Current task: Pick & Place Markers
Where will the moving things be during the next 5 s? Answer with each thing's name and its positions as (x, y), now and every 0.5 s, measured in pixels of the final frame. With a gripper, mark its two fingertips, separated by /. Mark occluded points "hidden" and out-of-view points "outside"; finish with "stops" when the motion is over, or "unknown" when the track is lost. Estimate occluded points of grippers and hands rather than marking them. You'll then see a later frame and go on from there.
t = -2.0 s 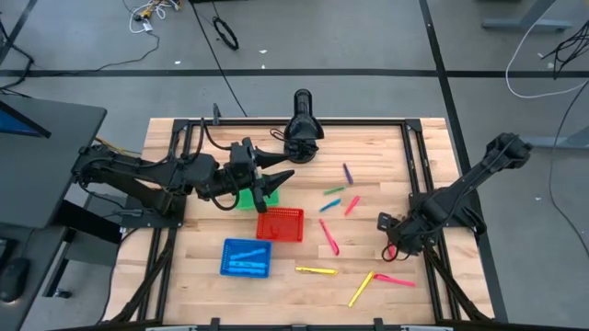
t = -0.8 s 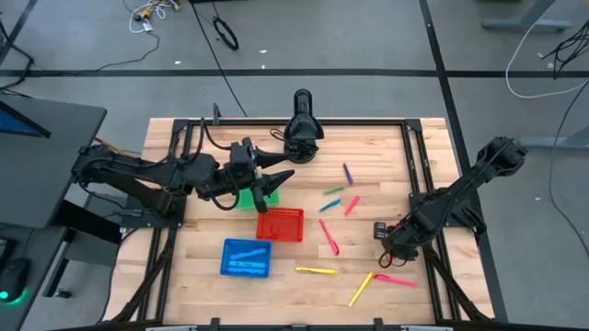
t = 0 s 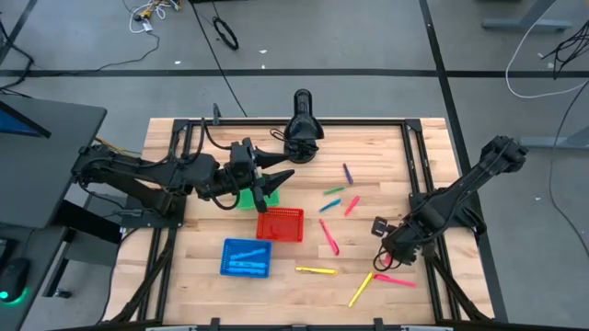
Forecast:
red marker: (390, 248) (399, 243) (381, 226) (363, 208) (348, 185) (328, 176) (305, 177) (295, 177) (295, 179) (295, 181) (288, 185)
robot's left gripper: (289, 157)/(294, 171) (289, 157)/(294, 171) (289, 157)/(294, 171) (290, 159)/(294, 174) (291, 161)/(295, 176) (293, 167)/(293, 184) (295, 167)/(295, 184) (299, 170)/(299, 187) (299, 177)/(299, 182) (299, 177)/(299, 181) (292, 180)/(291, 185)
robot's right gripper: (395, 246)/(393, 245) (407, 239)/(404, 237) (392, 229)/(391, 226) (360, 207)/(360, 203) (344, 183)/(345, 180) (321, 178)/(322, 175) (299, 180)/(299, 177) (293, 183)/(293, 180) (292, 185)/(292, 182) (291, 185)/(292, 178) (294, 197)/(294, 178)

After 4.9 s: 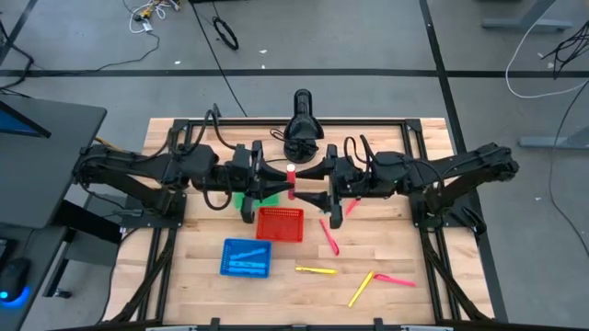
red marker: (291, 182) (276, 195) (258, 213) (240, 230) (229, 241) hidden hidden hidden hidden (247, 257) (247, 257)
robot's left gripper: (294, 179)/(294, 184) (278, 195)/(278, 199) (254, 220)/(254, 224) (228, 238)/(228, 242) (230, 243)/(230, 247) (245, 250)/(245, 254) (250, 257)/(250, 261) (251, 255)/(251, 259) (248, 256)/(248, 264) (248, 254)/(247, 267) (257, 255)/(256, 269)

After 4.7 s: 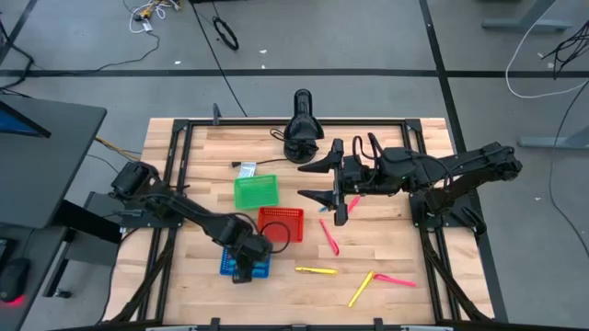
robot's left gripper: (247, 255)/(247, 268) (267, 249)/(265, 264) (278, 211)/(279, 228) (283, 179)/(284, 197) (287, 169)/(286, 187) (286, 166)/(287, 185) (286, 167)/(287, 185) (285, 161)/(287, 179) stops
robot's right gripper: (298, 191)/(298, 170) (299, 192)/(300, 171) (311, 192)/(311, 172) (313, 195)/(313, 175) (313, 196)/(313, 176) (327, 221)/(323, 202) (355, 234)/(348, 215) (371, 265)/(359, 246) (380, 289)/(367, 272) (373, 294)/(361, 279) (370, 295)/(358, 281)

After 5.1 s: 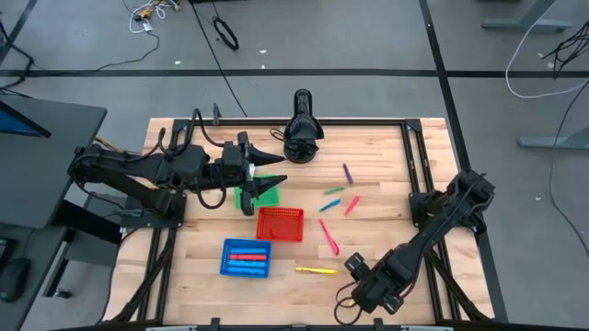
yellow highlighter: (361, 289) hidden hidden hidden hidden (360, 273) (357, 259) (354, 245) (354, 233) (350, 217) (333, 196)
robot's right gripper: (370, 294)/(358, 281) (364, 297)/(353, 285) (360, 293)/(356, 289) (360, 289)/(360, 288) (361, 283)/(361, 283) (359, 277)/(358, 277) (356, 257)/(356, 257) (350, 244)/(350, 243) (352, 233)/(352, 232) (350, 212)/(350, 212) (332, 197)/(331, 196)

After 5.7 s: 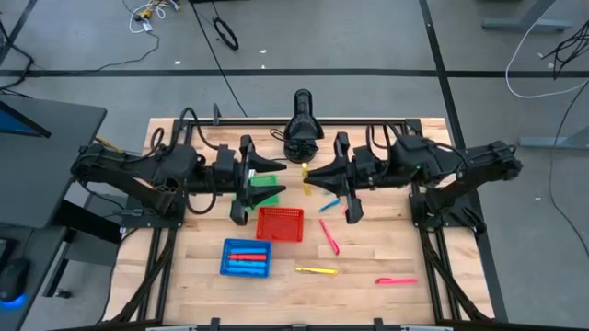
yellow highlighter: (306, 179) (297, 176) (290, 173) (286, 175) (283, 177) (273, 183) (273, 191) (271, 204) hidden hidden (277, 230)
robot's left gripper: (287, 167)/(286, 187) (299, 169)/(299, 189) (300, 175)/(300, 187) (300, 179)/(300, 184) (289, 179)/(289, 183) (276, 184)/(276, 187) (267, 192)/(267, 195) (262, 204)/(262, 207) (272, 212)/(272, 215) (273, 218)/(273, 221) (274, 229)/(274, 232)
robot's right gripper: (303, 179)/(303, 178) (288, 175)/(288, 175) (289, 175)/(289, 175) (289, 177)/(289, 174) (322, 174)/(317, 152) (330, 170)/(325, 146) (331, 169)/(326, 145) stops

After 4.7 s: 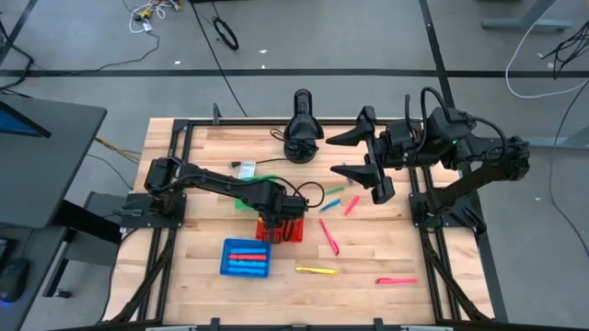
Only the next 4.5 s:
robot's left gripper: (275, 220)/(275, 222) (273, 233)/(272, 236) (274, 229)/(274, 238) (277, 220)/(277, 230) (293, 213)/(292, 224) (306, 201)/(305, 213) (286, 179)/(285, 193) (276, 174)/(275, 189) (276, 178)/(275, 192) (275, 180)/(274, 193)
robot's right gripper: (330, 167)/(326, 142) (330, 166)/(325, 140) (329, 165)/(326, 140) (329, 165)/(326, 140) (330, 165)/(326, 140) (330, 169)/(326, 144) (330, 181)/(325, 157) (328, 179)/(324, 156) (337, 189)/(341, 174) (366, 226)/(368, 209)

